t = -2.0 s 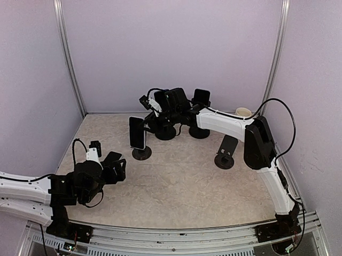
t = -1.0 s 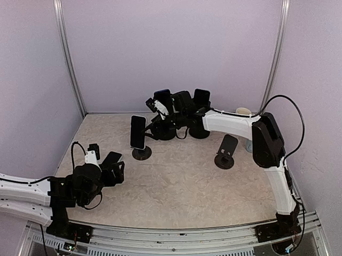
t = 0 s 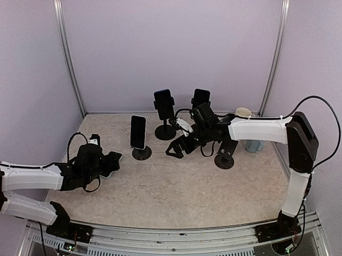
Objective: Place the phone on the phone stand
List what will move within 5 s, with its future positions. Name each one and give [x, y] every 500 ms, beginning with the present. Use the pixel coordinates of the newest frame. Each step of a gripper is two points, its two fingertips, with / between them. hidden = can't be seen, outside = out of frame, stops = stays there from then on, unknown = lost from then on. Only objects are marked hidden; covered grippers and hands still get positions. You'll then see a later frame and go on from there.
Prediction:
black phone in pale blue case: [109, 164] [109, 164] [109, 164] [109, 164] [109, 164] [109, 164] [111, 165] [114, 166] [115, 167] [117, 172] [126, 176]
robot's left gripper: [98, 159]/[118, 156] [100, 157]/[119, 155] [102, 158]/[120, 157] [103, 157]/[122, 155] [100, 158]/[119, 156] [102, 161]/[121, 159] [104, 163]/[122, 162] [108, 163]/[125, 163] [109, 164]/[124, 164] [110, 169]/[126, 169] [119, 171]/[136, 173]
robot's right gripper: [167, 153]/[180, 144] [173, 159]/[186, 150] [173, 161]/[186, 152] [173, 162]/[186, 153] [172, 163]/[185, 154] [173, 163]/[185, 154] [173, 164]/[186, 155] [178, 158]/[192, 148] [180, 158]/[195, 149] [183, 150]/[191, 149] [188, 139]/[196, 139]

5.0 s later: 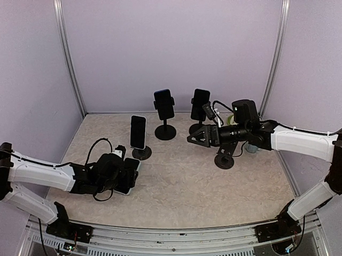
black phone in pale blue case: [127, 176] [149, 169] [161, 170] [166, 171] [167, 171] [167, 170] [173, 157] [187, 148] [201, 141] [215, 134] [223, 134]
robot's left gripper: [120, 171]/[137, 173] [142, 163]/[160, 167] [155, 165]/[174, 172] [157, 165]/[176, 172] [157, 165]/[176, 172] [155, 163]/[178, 172] [154, 160]/[179, 168] [152, 161]/[177, 169] [148, 165]/[172, 174] stops
robot's right gripper: [188, 139]/[197, 140] [186, 144]/[195, 145] [180, 154]/[187, 154] [173, 163]/[178, 163] [173, 164]/[174, 164] [172, 163]/[173, 163] [180, 151]/[181, 151] [196, 140]/[197, 140] [213, 133]/[214, 133] [223, 128]/[224, 127] [232, 128]/[233, 127]

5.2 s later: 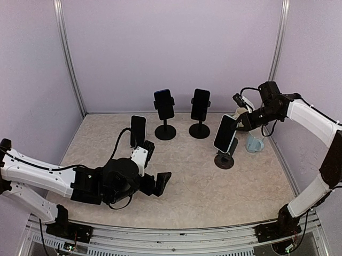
black phone in pale blue case: [226, 134] [228, 136] [229, 138] [229, 139] stops
robot's left gripper: [147, 163]/[170, 174] [146, 165]/[168, 177] [142, 167]/[162, 179] [141, 167]/[161, 178] [142, 167]/[162, 178] [143, 166]/[163, 177] [143, 166]/[163, 177] [144, 167]/[163, 178] [144, 167]/[163, 179] [143, 167]/[163, 178] [129, 151]/[150, 157]
robot's right gripper: [233, 127]/[234, 127] [237, 129]/[238, 128] [236, 132]/[236, 131] [237, 132]/[238, 132] [236, 134]/[237, 134] [236, 135]/[237, 135] [236, 135]/[237, 134] [235, 135]/[237, 133] [235, 135]/[238, 133] [232, 134]/[242, 129] [240, 116]/[254, 111]

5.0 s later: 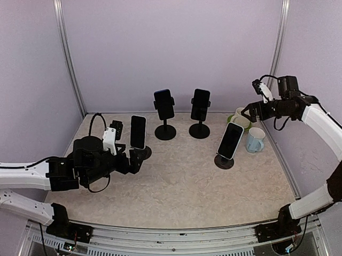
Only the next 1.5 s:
robot's left gripper: [125, 146]/[146, 152] [89, 121]/[111, 118] [70, 122]/[90, 116] [71, 124]/[90, 118]
robot's right gripper: [242, 113]/[257, 109] [253, 120]/[271, 119] [271, 125]/[291, 129] [275, 126]/[294, 131]

